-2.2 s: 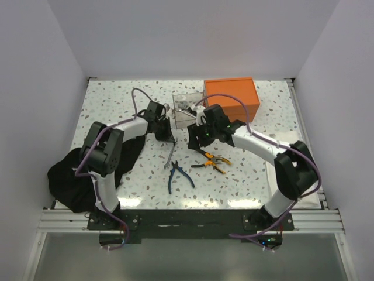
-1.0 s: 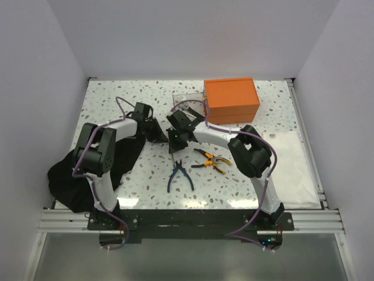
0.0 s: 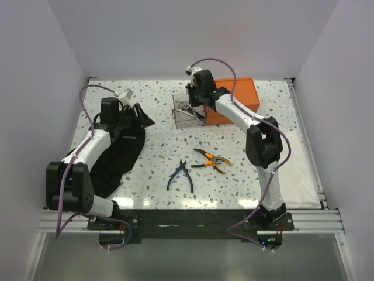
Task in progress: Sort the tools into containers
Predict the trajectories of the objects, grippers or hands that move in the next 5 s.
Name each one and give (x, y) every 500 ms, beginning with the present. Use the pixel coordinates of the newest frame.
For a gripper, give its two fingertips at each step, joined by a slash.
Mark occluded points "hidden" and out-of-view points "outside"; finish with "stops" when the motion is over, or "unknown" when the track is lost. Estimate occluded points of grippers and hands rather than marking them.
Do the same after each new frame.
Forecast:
slim silver wrench: (196, 114) (197, 111) (198, 111) (206, 111) hidden hidden hidden hidden hidden hidden hidden
orange drawer cabinet: (231, 101) (231, 101) (231, 101) (234, 100) (235, 100) (235, 100) (236, 99) (236, 99) (231, 100) (227, 102) (223, 103)
clear plastic drawer: (190, 111) (190, 111) (191, 111) (202, 110) (217, 108) (224, 107) (227, 107) (227, 107) hidden hidden hidden
adjustable wrench: (191, 111) (191, 111) (191, 111) (203, 110) hidden hidden hidden hidden hidden hidden hidden
robot's left gripper: (147, 124)/(154, 123) (159, 119)/(165, 118) (172, 116)/(172, 116) (187, 121)/(187, 121) (206, 119)/(206, 119) (213, 116)/(213, 116) (192, 116)/(196, 115) (178, 109)/(183, 108) (180, 101)/(185, 101) (184, 95)/(191, 94) (187, 99)/(194, 98)
robot's right gripper: (190, 101)/(190, 101) (184, 104)/(191, 100) (225, 65)/(225, 65) (226, 88)/(226, 88) (223, 91)/(223, 91) (223, 92)/(223, 92) (251, 87)/(251, 87) (267, 88)/(267, 88) (252, 99)/(252, 99) (258, 93)/(258, 93) (238, 80)/(238, 80)

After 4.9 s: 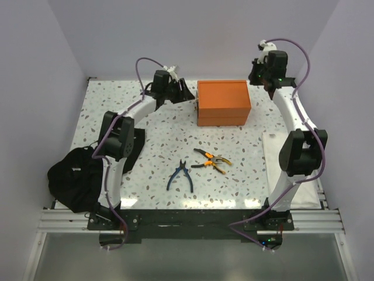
blue-handled pliers: (181, 175) (181, 175) (181, 175) (181, 175) (181, 175) (181, 175) (181, 175) (181, 175) (181, 175) (181, 151) (181, 123)
robot's left gripper: (188, 99)/(194, 98) (185, 98)/(192, 96) (187, 100)/(194, 98) (186, 95)/(194, 92) (187, 100)/(196, 98) (158, 102)/(167, 98) (152, 97)/(161, 93) (172, 136)/(180, 141) (172, 165)/(180, 172) (177, 166)/(179, 168) (169, 83)/(171, 85)
robot's right gripper: (249, 76)/(249, 76) (227, 97)/(227, 97) stops

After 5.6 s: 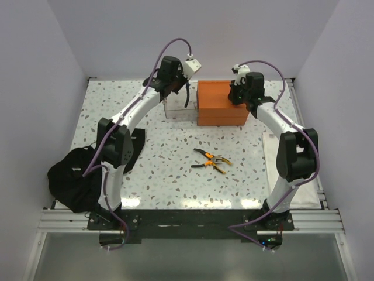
blue-handled pliers: (181, 92) (183, 97) (184, 101) (184, 101) (183, 101) (183, 101) (183, 101) (183, 101) (183, 101) hidden (183, 101)
orange-and-black combination pliers: (207, 159) (207, 159) (207, 159) (207, 159) (206, 151) (202, 127) (198, 104) (190, 95) (183, 96) hidden (181, 100)
robot's left gripper: (178, 81)/(180, 84) (184, 86)/(186, 88) (181, 81)/(189, 90) (197, 123)/(199, 137) (203, 154)/(203, 165) (206, 162)/(207, 163) (202, 123)/(203, 124) (190, 87)/(190, 88) (183, 95)/(183, 95) (188, 84)/(196, 94) (210, 139)/(205, 155)

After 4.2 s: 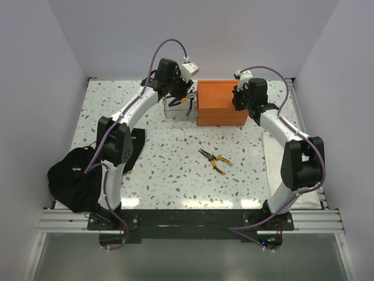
yellow needle-nose pliers: (216, 161) (216, 161) (216, 161) (215, 161) (211, 160) (208, 136) (210, 137) (211, 137) (205, 140) (182, 141) (181, 97)
robot's left gripper: (180, 88)/(186, 94) (210, 109)/(211, 126) (212, 146)/(206, 161) (212, 155)/(208, 165) (205, 156)/(205, 158) (188, 101)/(188, 101) (202, 137)/(202, 147) (215, 135)/(214, 144) (215, 143)/(214, 147) (193, 147)/(193, 148) (189, 86)/(189, 87)

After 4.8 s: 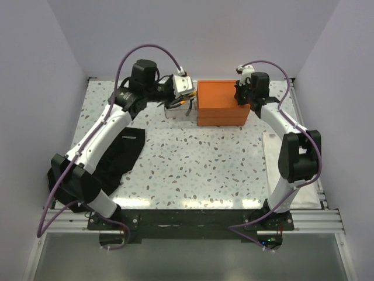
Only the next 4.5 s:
robot's left gripper: (189, 96)/(189, 97) (193, 87)/(194, 88) (193, 90)/(194, 90) (183, 82)/(192, 89) (140, 74)/(140, 74) (166, 94)/(166, 94) (194, 98)/(194, 98) (190, 107)/(191, 108) (149, 106)/(167, 112) (146, 108)/(163, 113)
robot's right gripper: (236, 97)/(236, 97) (235, 94)/(235, 94) (235, 93)/(235, 93) (235, 91)/(235, 91) (234, 90)/(234, 90) (234, 89)/(234, 89) (234, 89)/(234, 89) (235, 88)/(235, 88) (239, 98)/(257, 95) (254, 120)/(275, 118)

